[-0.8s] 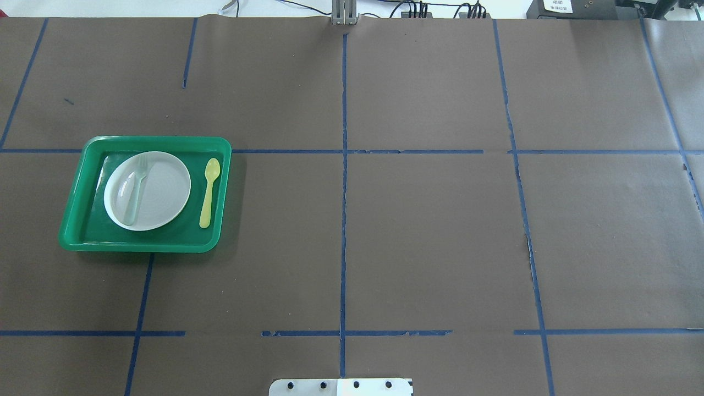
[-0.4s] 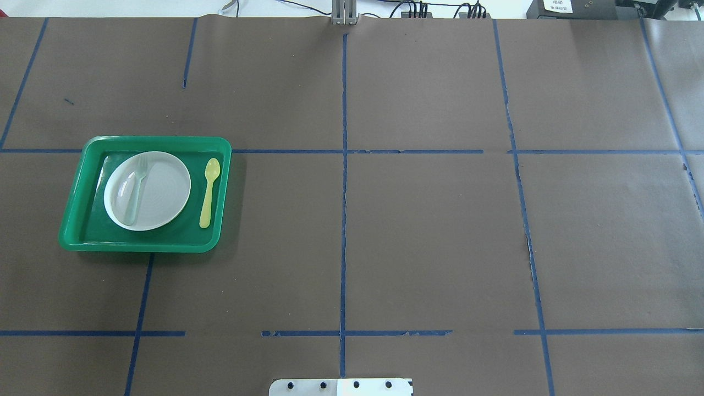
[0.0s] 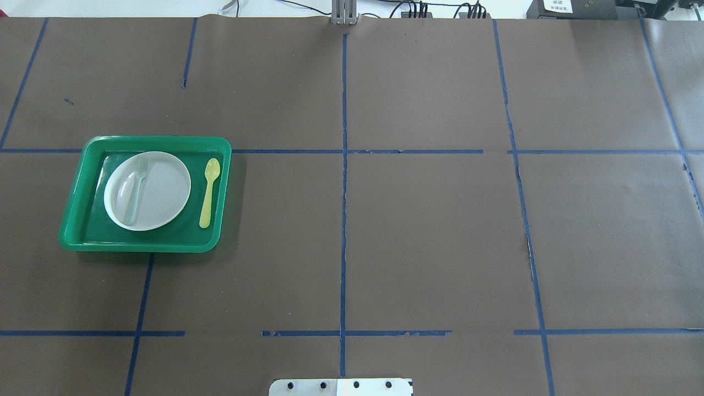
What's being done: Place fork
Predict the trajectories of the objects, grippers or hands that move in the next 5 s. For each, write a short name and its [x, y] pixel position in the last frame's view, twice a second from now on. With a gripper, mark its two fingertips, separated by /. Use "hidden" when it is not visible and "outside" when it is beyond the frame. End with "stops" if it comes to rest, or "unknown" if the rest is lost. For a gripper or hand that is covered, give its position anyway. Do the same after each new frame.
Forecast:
pale translucent plastic fork: [136, 190] [136, 190] [136, 190] [136, 190] [136, 190] [136, 190] [136, 190] [131, 183] [123, 172] [79, 174] [76, 180]
robot's left gripper: outside outside/[10, 157] [70, 169]/[111, 173] [108, 188]/[144, 191] [122, 194]/[151, 196] [126, 196]/[154, 199] [127, 197]/[151, 200] [133, 194]/[141, 195] [111, 174]/[119, 174] [68, 180]/[76, 182] [73, 188]/[81, 189]

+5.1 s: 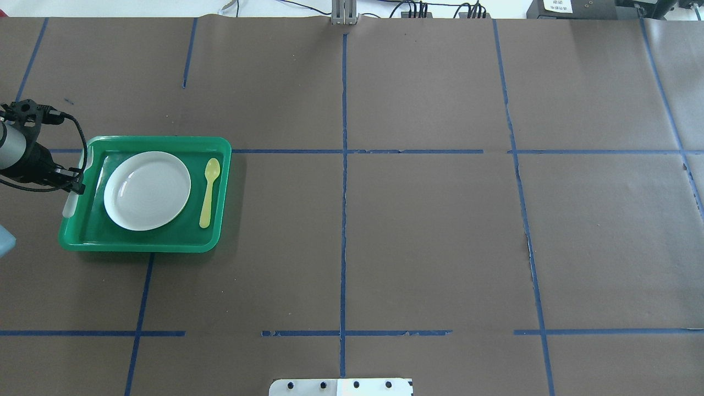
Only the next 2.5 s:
pale translucent plastic fork: [77, 181] [83, 185] [90, 188] stops
robot's left gripper: [77, 191]/[85, 192] [82, 194]/[90, 195] [81, 192]/[96, 193] [62, 183]/[101, 187] outside outside

